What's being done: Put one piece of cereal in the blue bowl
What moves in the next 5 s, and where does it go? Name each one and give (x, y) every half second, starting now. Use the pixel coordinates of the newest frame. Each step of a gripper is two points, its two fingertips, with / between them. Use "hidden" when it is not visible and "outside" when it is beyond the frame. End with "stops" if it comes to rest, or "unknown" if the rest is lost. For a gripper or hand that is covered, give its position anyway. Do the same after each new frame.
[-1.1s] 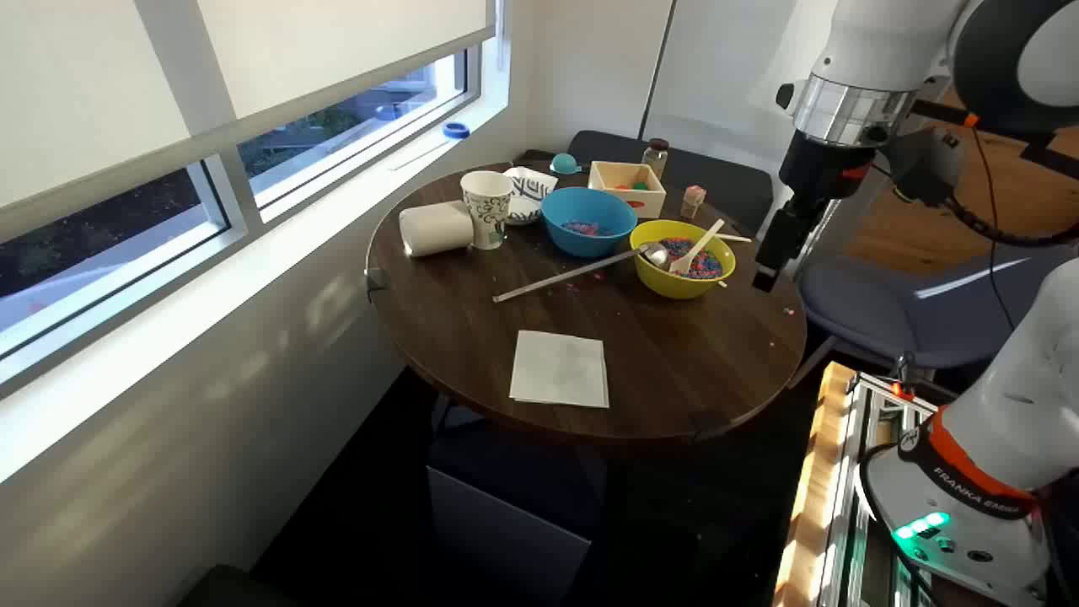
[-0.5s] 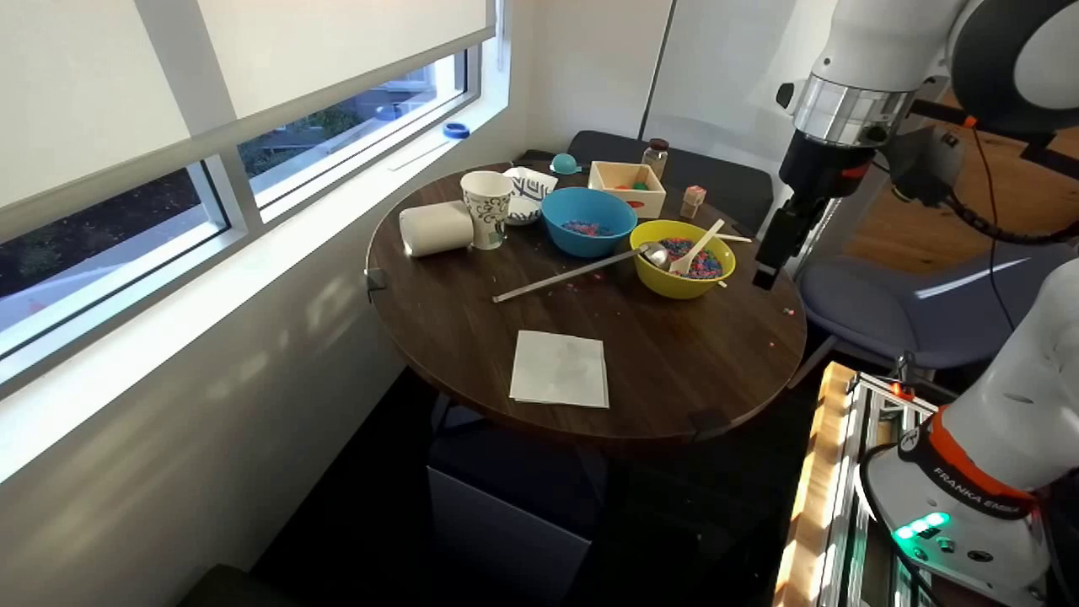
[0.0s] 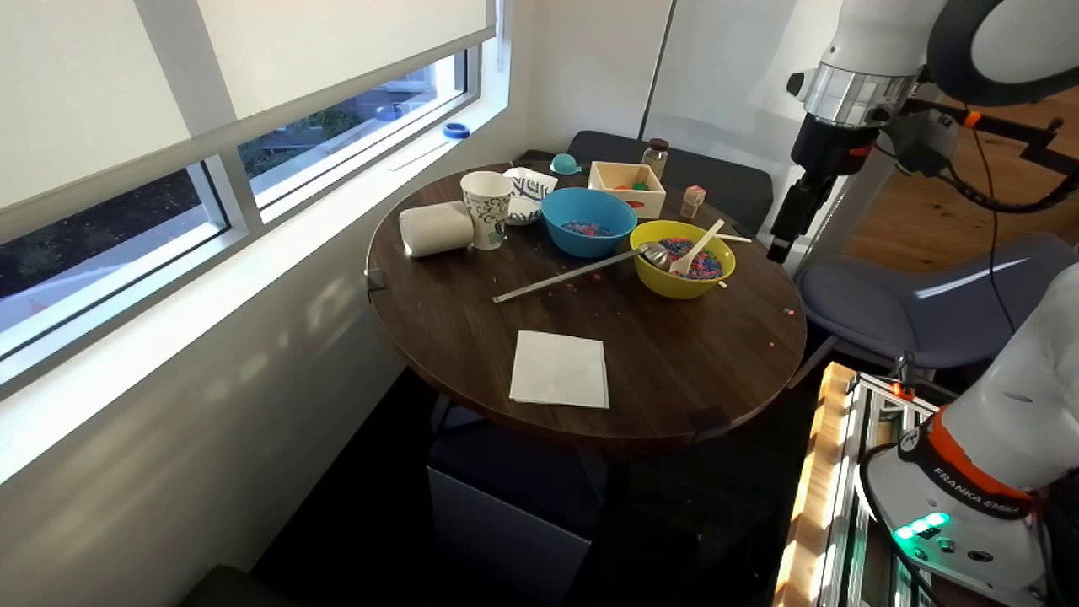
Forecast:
gripper: (795, 232)/(775, 259) (784, 190)/(755, 206) (755, 177)/(719, 183) (737, 195)/(698, 194) (733, 216)/(693, 212) (726, 224)/(692, 218) (713, 222)/(685, 216) (708, 229)/(685, 224) (704, 232)/(686, 228) (692, 231)/(690, 230) (678, 210)/(677, 210)

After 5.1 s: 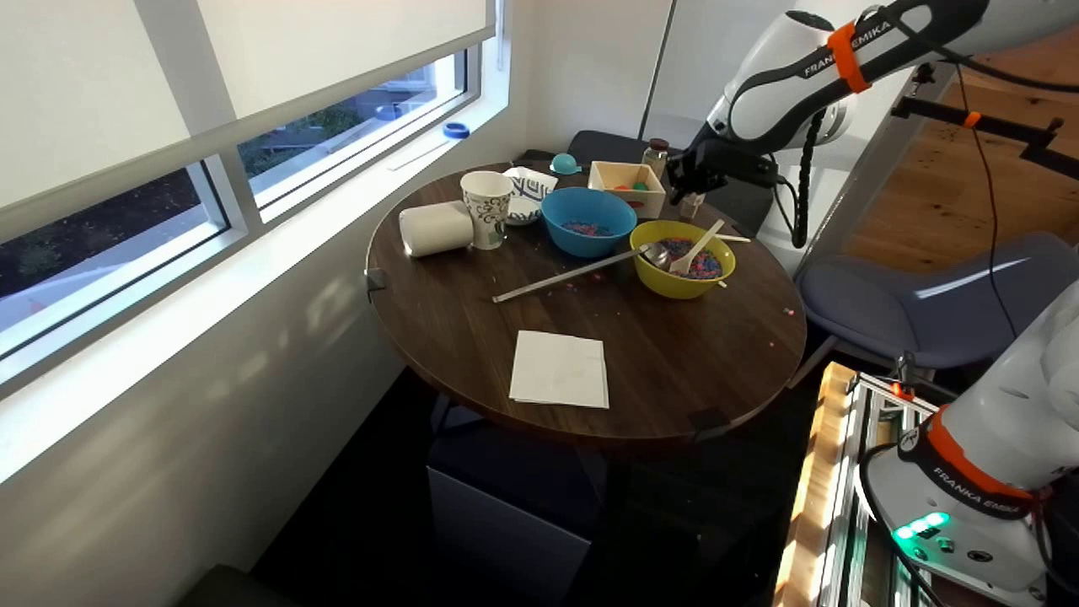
small cereal piece: hidden hidden hidden hidden hidden hidden hidden hidden (663, 203) (628, 181) (612, 182)
gripper: (673, 203)/(673, 203) (661, 179)/(660, 179) (692, 192)/(673, 189) (708, 209)/(675, 204) (697, 224)/(684, 222) (698, 227)/(683, 225) (696, 232)/(684, 231) (690, 230)/(687, 230) (665, 203)/(661, 202) (629, 179)/(626, 177) (613, 187)/(601, 182)

